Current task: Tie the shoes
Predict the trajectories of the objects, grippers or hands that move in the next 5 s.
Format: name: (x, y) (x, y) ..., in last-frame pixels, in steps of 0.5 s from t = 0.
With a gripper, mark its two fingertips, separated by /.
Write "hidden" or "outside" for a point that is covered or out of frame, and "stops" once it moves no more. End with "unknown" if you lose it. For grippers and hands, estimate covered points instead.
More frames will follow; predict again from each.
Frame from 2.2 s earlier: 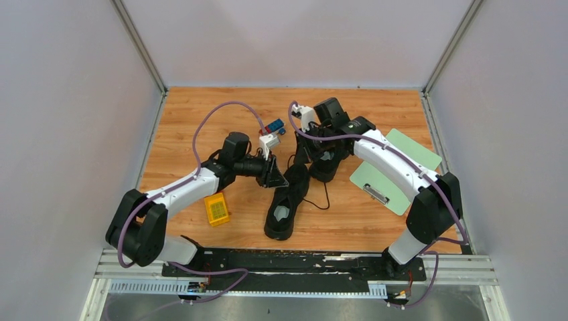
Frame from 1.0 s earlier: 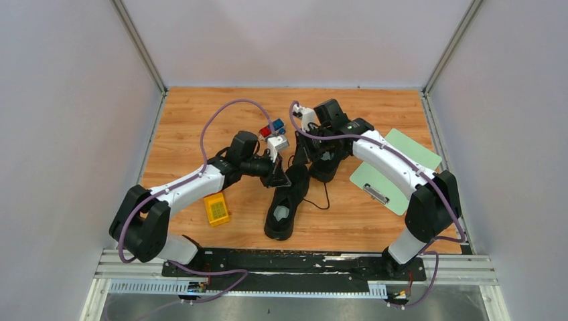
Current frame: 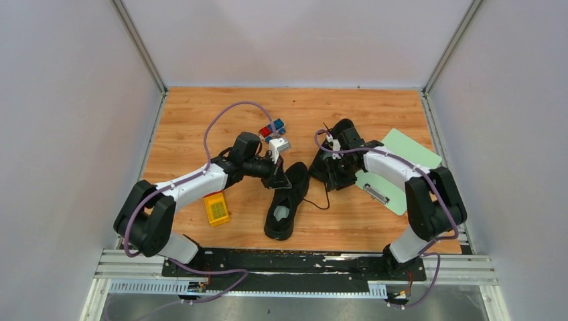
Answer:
black shoe: (332, 151) (335, 155) (339, 163) stops
robot's right gripper: (328, 190)/(335, 189) (322, 188)/(329, 186) (325, 194)/(326, 194) (321, 167)/(321, 167) (308, 145)/(308, 145) (292, 152)/(293, 152) (282, 169)/(282, 169) (282, 165)/(282, 164) (291, 158)/(292, 157) (286, 168)/(286, 168) (293, 195)/(293, 194)

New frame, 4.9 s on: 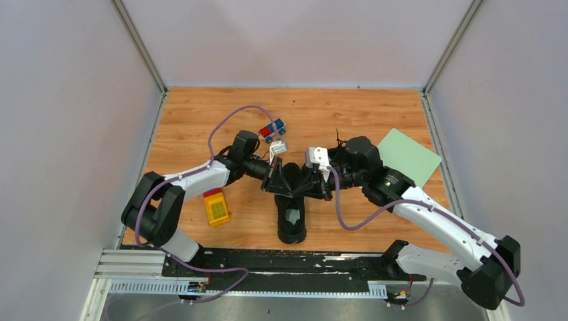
robot's right gripper: (292, 194)/(292, 194) (303, 209)/(303, 209) (315, 226)/(314, 225) (317, 219)/(314, 207) (306, 197)/(304, 183) (296, 186)/(297, 179) (293, 177)/(293, 177) (291, 175)/(291, 175) stops

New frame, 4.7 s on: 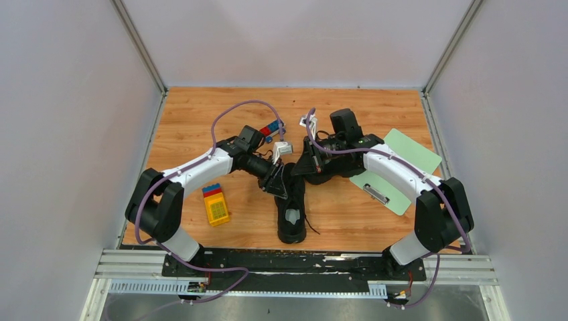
robot's right gripper: (291, 173)/(291, 173) (294, 170)/(294, 169) (306, 182)/(307, 177) (292, 192)/(292, 186) (285, 192)/(284, 187) (284, 192)/(284, 191) (288, 192)/(288, 191) (290, 194)/(289, 191) (289, 195)/(287, 191) stops

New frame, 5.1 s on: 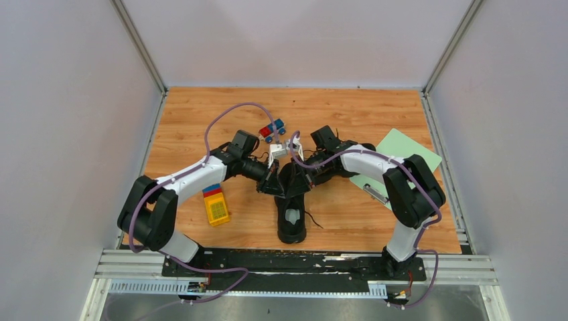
robot's left gripper: (286, 196)/(286, 196) (285, 195)/(285, 195) (285, 195)/(285, 195) (285, 195)/(285, 195) (287, 192)/(288, 196) (286, 192)/(287, 198) (274, 184)/(276, 192) (278, 184)/(279, 186) (284, 183)/(285, 186) (285, 192)/(285, 195) (286, 192)/(286, 195)

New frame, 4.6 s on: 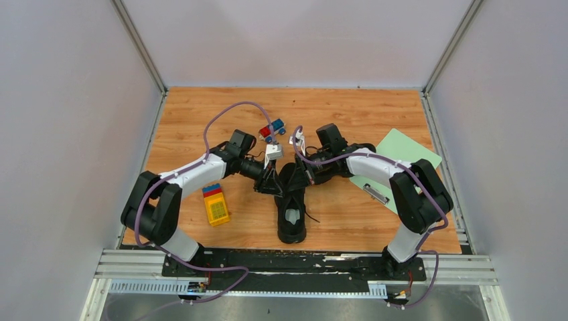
robot's left gripper: (285, 193)/(285, 195) (287, 193)/(286, 195) (287, 193)/(287, 193) (286, 193)/(286, 193) (286, 191)/(286, 191) (286, 191)/(286, 191) (284, 192)/(284, 192) (274, 187)/(274, 187) (262, 189)/(262, 189) (258, 186)/(260, 191) (279, 175)/(280, 180)
robot's right gripper: (286, 189)/(286, 189) (287, 189)/(287, 189) (287, 189)/(287, 189) (291, 183)/(292, 181) (306, 176)/(310, 173) (308, 180)/(310, 178) (305, 186)/(305, 186) (312, 189)/(312, 189) (317, 190)/(317, 190) stops

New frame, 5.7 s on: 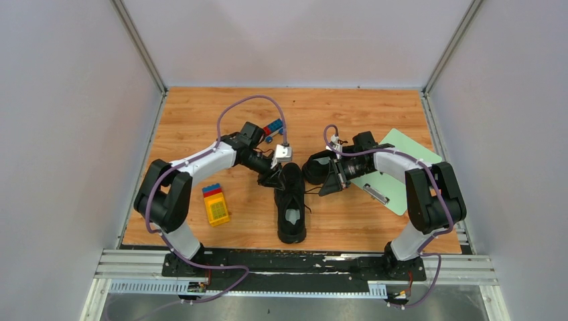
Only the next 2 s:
robot's left gripper: (286, 185)/(285, 188) (287, 194)/(287, 194) (274, 177)/(274, 177) (264, 186)/(264, 186) (258, 184)/(261, 190)

